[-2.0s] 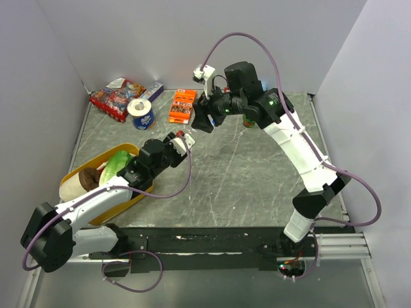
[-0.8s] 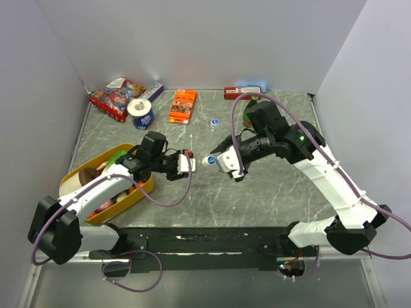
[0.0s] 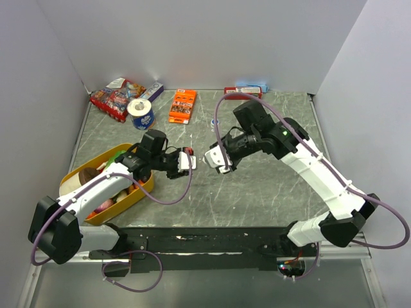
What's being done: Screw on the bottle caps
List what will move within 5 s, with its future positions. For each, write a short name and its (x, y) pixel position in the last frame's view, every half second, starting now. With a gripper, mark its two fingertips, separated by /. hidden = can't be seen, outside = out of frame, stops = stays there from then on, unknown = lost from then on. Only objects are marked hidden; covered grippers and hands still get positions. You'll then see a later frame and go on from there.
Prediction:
clear plastic bottle with blue-white cap: (193, 162) (191, 149) (191, 135) (193, 134) (194, 138) (195, 151) (196, 161) (196, 163) (196, 162) (195, 161) (193, 154)
robot's left gripper: (192, 163)/(192, 174) (189, 152)/(192, 162) (186, 140)/(194, 147) (183, 138)/(192, 144) (190, 145)/(198, 153) (194, 159)/(198, 168) (196, 163)/(196, 174) (196, 163)/(196, 174) (196, 163)/(196, 174) (194, 163)/(194, 174) (186, 154)/(189, 165)
robot's right gripper: (210, 164)/(206, 155) (208, 150)/(205, 141) (198, 125)/(201, 119) (200, 121)/(204, 116) (200, 132)/(211, 118) (222, 140)/(223, 120) (224, 168)/(216, 150) (220, 167)/(214, 154) (218, 165)/(213, 155) (216, 163)/(213, 156) (210, 154)/(209, 147)

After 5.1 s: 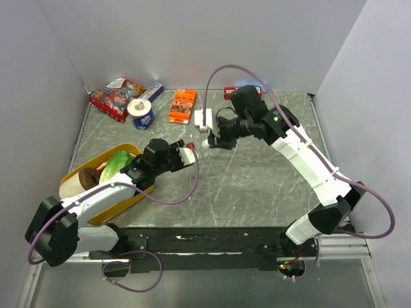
clear plastic bottle with blue-white cap: (192, 151) (189, 139) (191, 138) (196, 161) (196, 164) (196, 164) (194, 159) (192, 145) (191, 137) (195, 152) (196, 161)
robot's left gripper: (183, 147)/(187, 157) (174, 132)/(182, 139) (176, 141)/(184, 148) (189, 157)/(191, 167) (191, 159)/(192, 169) (192, 159)/(193, 169) (190, 156)/(192, 166) (178, 135)/(185, 144) (172, 128)/(179, 135) (183, 143)/(188, 152) (190, 154)/(193, 165)
robot's right gripper: (209, 146)/(209, 139) (197, 129)/(197, 128) (204, 107)/(208, 99) (221, 156)/(215, 136) (220, 170)/(213, 157) (217, 168)/(212, 158) (214, 162)/(210, 154) (204, 136)/(206, 128) (202, 128)/(206, 122) (214, 132)/(218, 112) (222, 171)/(215, 152)

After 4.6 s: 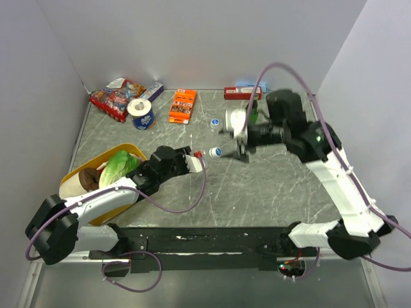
clear plastic bottle with blue-white cap: (197, 158) (196, 162) (196, 163) (193, 149) (192, 139) (194, 148) (196, 153) (198, 143) (199, 133) (199, 135) (196, 151)
robot's left gripper: (187, 150)/(191, 160) (191, 154)/(194, 165) (192, 155)/(194, 166) (182, 139)/(187, 148) (173, 125)/(180, 132) (180, 140)/(184, 150) (189, 152)/(191, 163) (190, 152)/(191, 163) (179, 122)/(186, 130) (180, 124)/(187, 132) (185, 144)/(188, 155)
robot's right gripper: (220, 154)/(219, 133) (221, 171)/(213, 154) (216, 164)/(212, 156) (207, 144)/(208, 136) (204, 129)/(208, 124) (216, 134)/(220, 121) (218, 168)/(213, 151) (214, 159)/(213, 156) (199, 115)/(200, 114) (197, 113)/(199, 111) (220, 148)/(218, 128)

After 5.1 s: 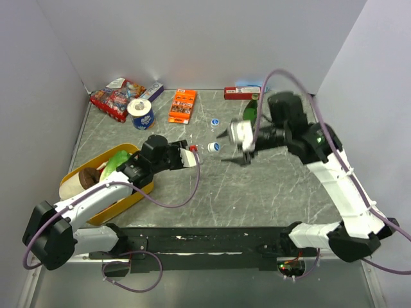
clear plastic bottle with blue-white cap: (196, 153) (196, 160) (196, 153) (195, 133) (193, 124) (195, 150) (195, 153) (194, 148) (191, 114) (200, 126) (191, 150)
robot's left gripper: (185, 146)/(188, 156) (190, 153)/(191, 164) (191, 153)/(192, 164) (182, 124)/(189, 133) (174, 116)/(183, 122) (185, 143)/(188, 154) (190, 148)/(192, 159) (188, 140)/(191, 151) (174, 104)/(183, 110) (184, 117)/(191, 126) (189, 146)/(191, 157)
robot's right gripper: (221, 159)/(218, 138) (221, 168)/(214, 150) (217, 162)/(213, 154) (211, 130)/(213, 123) (201, 116)/(207, 109) (221, 159)/(218, 138) (216, 162)/(210, 147) (210, 149)/(209, 141) (202, 106)/(207, 101) (205, 101)/(214, 93) (218, 157)/(214, 136)

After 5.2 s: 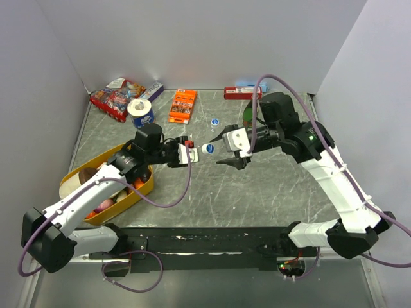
clear plastic bottle with blue-white cap: (192, 152) (193, 151) (197, 143) (199, 137) (199, 135) (204, 134) (221, 136) (233, 141) (234, 141) stops
robot's left gripper: (192, 146)/(194, 158) (195, 143)/(196, 155) (195, 142)/(196, 154) (197, 128)/(205, 137) (195, 134)/(203, 143) (194, 133)/(211, 150) (183, 141)/(199, 159) (173, 141)/(190, 156) (173, 138)/(190, 153) stops
robot's right gripper: (216, 161)/(211, 142) (210, 155)/(206, 138) (206, 148)/(204, 138) (203, 122)/(205, 113) (195, 122)/(198, 113) (196, 120)/(199, 113) (219, 116)/(223, 109) (230, 132)/(235, 127) (229, 133)/(233, 128) (229, 135)/(233, 130) (227, 138)/(236, 128)

